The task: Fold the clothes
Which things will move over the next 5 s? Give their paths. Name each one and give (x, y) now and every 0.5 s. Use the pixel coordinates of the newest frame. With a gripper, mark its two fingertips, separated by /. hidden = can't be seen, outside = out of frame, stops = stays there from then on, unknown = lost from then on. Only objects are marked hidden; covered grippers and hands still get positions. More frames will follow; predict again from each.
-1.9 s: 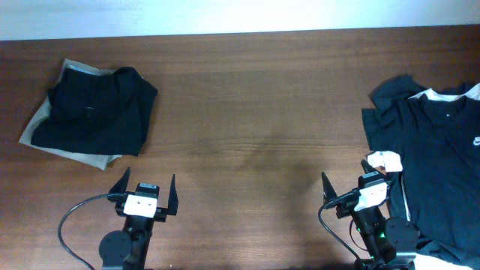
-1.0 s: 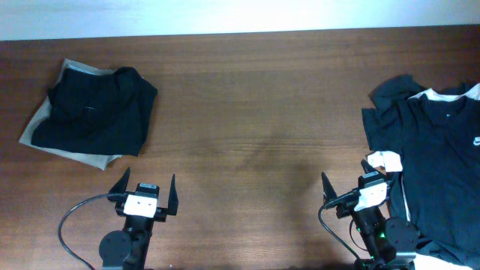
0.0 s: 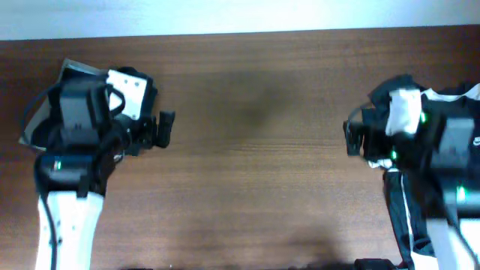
dark t-shirt with white logo: (437, 171) (437, 171) (438, 170) (444, 165) (362, 171) (326, 168) (323, 167) (323, 167) (292, 158) (255, 146) (266, 139)
robot's left gripper: (130, 105)/(172, 116) (156, 106)/(192, 118) (172, 111)/(207, 126) (173, 111)/(208, 126) (152, 102)/(191, 116) (186, 102)/(220, 117) (264, 100)/(279, 113) (272, 114)/(272, 114) (181, 96)/(181, 96) (154, 87)/(185, 93) (164, 89)/(195, 96)
robot's right gripper: (345, 125)/(388, 120) (371, 98)/(404, 113) (393, 110)/(408, 120) (429, 93)/(429, 93) (290, 90)/(291, 89) (306, 79)/(335, 76) (328, 99)/(360, 98) (328, 105)/(361, 104) (323, 100)/(356, 101) (355, 126)/(373, 133) (356, 96)/(356, 96)

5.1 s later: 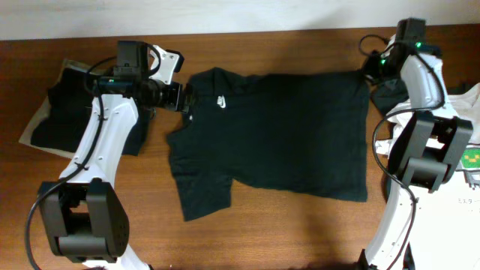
dark t-shirt with white logo: (269, 137) (270, 136) (270, 136) (270, 136) (270, 136) (270, 136) (271, 140) (273, 144) (272, 139) (271, 135) (262, 154)
robot's left gripper: (168, 90)/(198, 97) (198, 99)/(218, 105) (147, 129)/(179, 132) (174, 207)/(196, 202) (199, 217)/(199, 217) (194, 212)/(194, 212) (187, 209)/(187, 209) (180, 166)/(180, 166) (174, 133)/(197, 132) (176, 161)/(183, 162) (156, 179)/(156, 179)
robot's right gripper: (362, 74)/(365, 77) (341, 82)/(356, 88) (370, 68)/(399, 75) (348, 131)/(374, 141) (360, 165)/(383, 183) (346, 187)/(356, 199) (355, 199)/(355, 199) (351, 176)/(351, 176) (345, 143)/(362, 161) (352, 168)/(360, 177) (353, 206)/(353, 206)

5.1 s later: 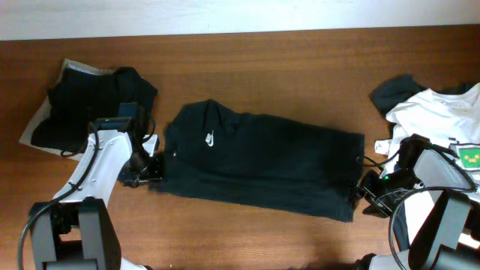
dark t-shirt with white logo: (259, 160) (257, 161) (257, 161) (255, 164) (253, 168) (256, 167) (253, 168) (249, 171) stops
robot's left gripper: (145, 185)/(161, 183) (203, 114)/(219, 117) (209, 119)/(209, 119) (208, 104)/(208, 104) (175, 126)/(175, 126) (176, 129)/(176, 129) (177, 148)/(177, 148) (163, 158)/(178, 159) (156, 141)/(176, 142) stops
robot's right gripper: (349, 201)/(362, 212) (366, 139)/(381, 152) (369, 127)/(384, 140) (352, 134)/(359, 140) (361, 149)/(361, 149) (365, 138)/(365, 138) (362, 162)/(363, 162) (352, 170)/(369, 181) (349, 197)/(349, 197) (343, 183)/(365, 196) (344, 195)/(344, 195)

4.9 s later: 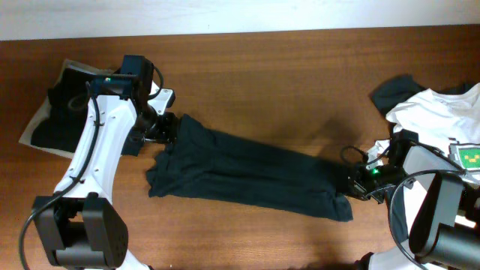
dark t-shirt with white logo: (247, 170) (245, 169) (241, 168) (238, 168) (237, 168) (242, 169) stops
robot's left gripper: (155, 139)/(176, 141) (153, 134)/(175, 136) (154, 134)/(175, 136) (154, 132)/(175, 134) (157, 140)/(189, 142) (195, 164)/(204, 162) (216, 144)/(216, 144) (216, 133)/(217, 134) (241, 151)/(241, 151) (204, 140)/(218, 141) (235, 160)/(235, 160)
robot's right gripper: (340, 191)/(341, 192) (328, 168)/(329, 168) (259, 160)/(265, 161) (294, 167)/(294, 167) (285, 159)/(287, 160) (301, 156)/(304, 157) (301, 156)/(304, 157) (301, 156)/(306, 157) (300, 155)/(306, 157) (257, 175)/(257, 175) (264, 174)/(264, 174)

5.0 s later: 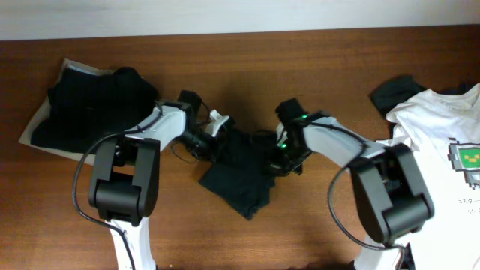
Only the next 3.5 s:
dark t-shirt with white logo: (240, 171) (89, 92) hidden hidden hidden hidden hidden (89, 103)
robot's left gripper: (235, 160)/(235, 160) (87, 81)/(88, 81) (100, 49)/(142, 59) (120, 123)/(167, 139) (120, 124)/(167, 140) (110, 89)/(163, 107) (109, 160)/(157, 163) (127, 169)/(168, 173)
robot's right gripper: (264, 174)/(264, 174) (298, 148)/(300, 149) (316, 117)/(331, 117) (339, 139)/(384, 129) (335, 173)/(372, 172) stops

